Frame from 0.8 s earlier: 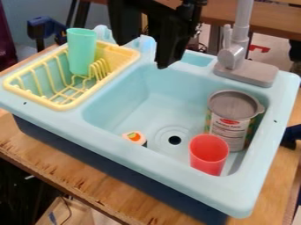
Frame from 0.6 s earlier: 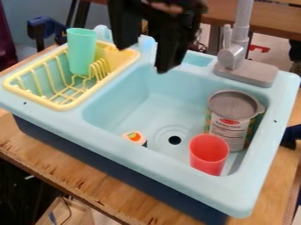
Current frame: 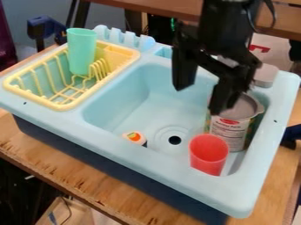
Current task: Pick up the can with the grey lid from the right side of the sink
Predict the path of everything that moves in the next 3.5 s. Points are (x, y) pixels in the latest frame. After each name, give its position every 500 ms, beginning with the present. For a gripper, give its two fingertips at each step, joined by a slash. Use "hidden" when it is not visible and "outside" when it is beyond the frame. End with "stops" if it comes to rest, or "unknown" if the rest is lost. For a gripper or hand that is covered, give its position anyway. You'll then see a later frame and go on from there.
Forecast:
can with grey lid: (232, 121) (232, 121) (232, 121) (232, 121) (231, 120) (226, 117) (194, 107) (163, 99)
black robot gripper: (179, 89)/(214, 114) (193, 102)/(227, 127) (201, 104)/(234, 128) (209, 106)/(240, 129) (211, 107)/(242, 129) (207, 105)/(238, 126) (176, 94)/(206, 116) (146, 84)/(174, 106)

